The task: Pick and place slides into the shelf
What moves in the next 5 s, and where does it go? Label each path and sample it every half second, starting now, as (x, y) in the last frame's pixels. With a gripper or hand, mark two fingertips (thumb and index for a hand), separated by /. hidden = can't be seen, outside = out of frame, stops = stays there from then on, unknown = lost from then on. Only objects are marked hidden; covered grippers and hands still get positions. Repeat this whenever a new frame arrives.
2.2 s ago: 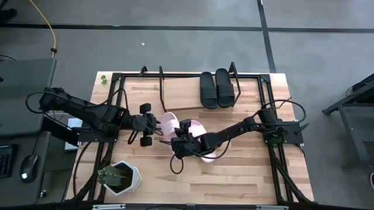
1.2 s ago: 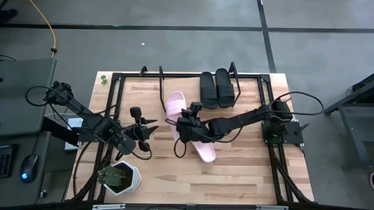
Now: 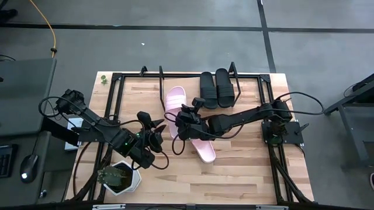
pink slide sandal: (176, 113) (174, 115) (171, 117) stops
robot's left gripper: (164, 120)/(165, 124) (163, 118)/(165, 122) (165, 117)/(166, 121) (171, 111)/(172, 115) (173, 111)/(174, 115) (173, 113)/(174, 114) (173, 113)/(173, 114) (173, 113)/(173, 113) (172, 111)/(173, 115) (172, 106)/(173, 111) (172, 107)/(172, 108)
robot's right gripper: (182, 105)/(182, 105) (180, 106)/(180, 106) (177, 110)/(177, 110) (177, 111)/(177, 111) stops

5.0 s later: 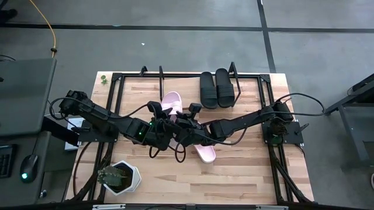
pink slide sandal: (174, 119) (174, 118) (173, 117) (172, 111) (172, 106) (174, 103) (177, 98) (182, 94) (186, 92) (187, 90) (188, 87)
robot's left gripper: (172, 107)/(172, 108) (172, 107)/(172, 107) (172, 107)/(172, 107) (171, 101)/(171, 101) (172, 95)/(172, 95) (174, 92)/(174, 92) (176, 85)/(176, 85) (182, 85)/(182, 85) (185, 80)/(185, 80) (190, 82)/(190, 82) (187, 77)/(187, 77)
robot's right gripper: (176, 114)/(176, 114) (176, 114)/(177, 113) (177, 114)/(179, 109) (183, 114)/(185, 109) (196, 108)/(199, 103) (200, 108)/(203, 103) (200, 109)/(203, 104) (200, 109)/(203, 104) (201, 112)/(204, 107) stops

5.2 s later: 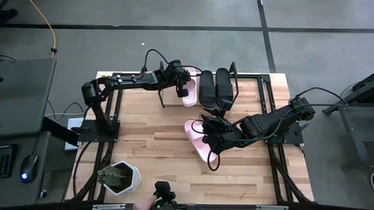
human hand: (153, 206)/(157, 197) (155, 205)/(163, 194) (156, 205)/(164, 192) (152, 201)/(159, 187) (154, 199)/(161, 185) (155, 199)/(163, 185) (158, 200)/(165, 186) (160, 201)/(167, 188) (161, 202)/(166, 188) stops
robot's left gripper: (188, 77)/(188, 77) (191, 79)/(191, 79) (192, 78)/(192, 78) (189, 74)/(189, 74) (189, 74)/(189, 74) (191, 75)/(191, 75) (192, 76)/(192, 76) (194, 77)/(194, 77) (194, 77)/(194, 79) (196, 74)/(198, 80) (195, 75)/(197, 83)

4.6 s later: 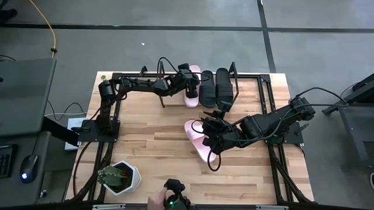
human hand: (162, 204)/(167, 189) (162, 204)/(167, 190) (163, 208)/(168, 197) outside outside outside outside outside outside outside outside
robot's left gripper: (196, 73)/(198, 80) (195, 76)/(197, 83) (195, 82)/(196, 90) (195, 87)/(195, 95) (191, 88)/(192, 97) (185, 96)/(185, 105) (173, 112)/(172, 123) (158, 119)/(157, 130) stops
robot's right gripper: (202, 118)/(204, 112) (201, 118)/(203, 113) (201, 119)/(203, 114) (203, 118)/(205, 113) (204, 119)/(206, 114) (205, 128)/(207, 123) (206, 134)/(208, 129) (203, 137)/(204, 132) stops

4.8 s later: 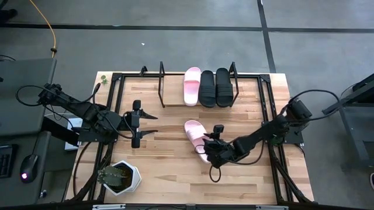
pink slide sandal: (200, 141) (200, 141) (200, 141) (200, 141) (199, 140) (197, 137) (193, 130) (190, 116) (190, 106) (189, 99) (186, 96)
robot's right gripper: (203, 138)/(204, 134) (201, 138)/(202, 134) (201, 137)/(202, 133) (201, 133)/(202, 129) (200, 131)/(201, 129) (200, 128)/(200, 128) (193, 122)/(193, 122) (191, 106)/(191, 106) (193, 95)/(193, 95) (190, 88)/(190, 88) (190, 84)/(190, 84)

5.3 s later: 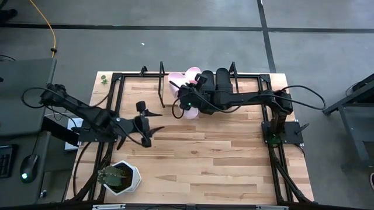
pink slide sandal: (183, 96) (181, 96) (179, 96) (178, 97) (177, 100) (176, 102) (176, 102) (177, 104) (178, 106) (176, 108) (174, 110)
robot's left gripper: (162, 116)/(164, 126) (169, 115)/(171, 124) (177, 119)/(178, 128) (180, 119)/(181, 127) (182, 116)/(183, 124) stops
robot's right gripper: (186, 83)/(186, 83) (185, 84)/(185, 84) (184, 84)/(184, 84) (182, 86)/(182, 86) (180, 89)/(180, 89) (180, 89)/(180, 89) (179, 90)/(179, 90) (180, 91)/(180, 91) (179, 94)/(179, 94) (173, 98)/(173, 98) (173, 98)/(173, 98)

